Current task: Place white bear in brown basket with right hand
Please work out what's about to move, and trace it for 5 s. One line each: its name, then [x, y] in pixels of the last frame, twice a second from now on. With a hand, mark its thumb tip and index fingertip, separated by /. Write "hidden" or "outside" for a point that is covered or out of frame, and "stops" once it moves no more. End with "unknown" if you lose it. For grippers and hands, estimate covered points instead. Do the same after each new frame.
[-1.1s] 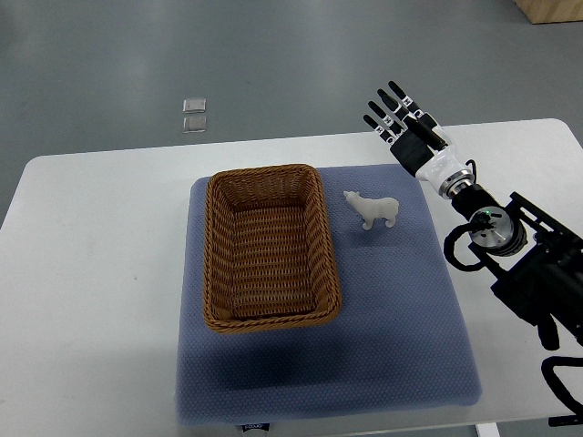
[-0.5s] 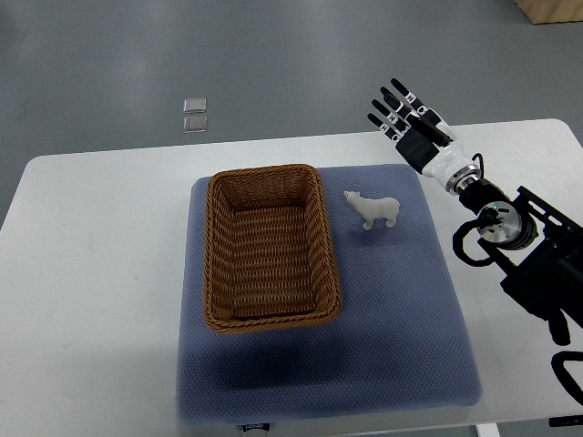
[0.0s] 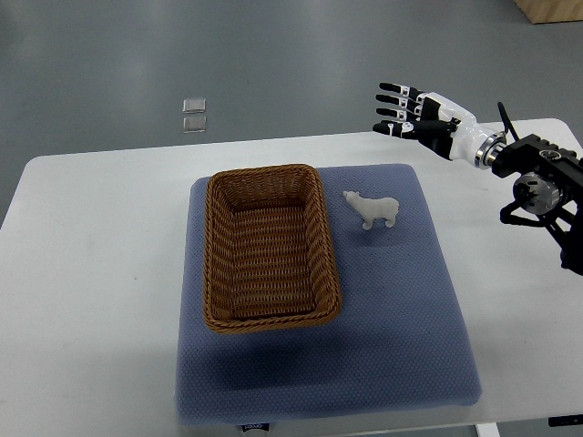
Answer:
white toy bear: [373, 209] [373, 209] [373, 209] [373, 209] [373, 209] [373, 209] [369, 174] [337, 162] [285, 178] [257, 205] [260, 227]
right robot hand: [403, 128]/[380, 86] [377, 176]/[349, 121] [373, 205]/[347, 153] [373, 224]/[350, 171] [375, 223]/[357, 182] [375, 221]/[363, 196] [371, 184]/[362, 160] [340, 172]/[331, 147] [290, 189]/[281, 164] [262, 216]/[251, 190] [263, 239]/[252, 213]

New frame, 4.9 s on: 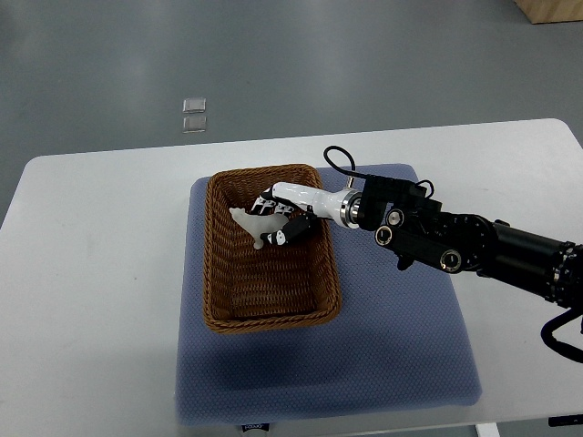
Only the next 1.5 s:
right robot hand: [262, 238]/[252, 212] [265, 242]/[249, 215] [272, 224]/[249, 179] [324, 142]/[307, 90]

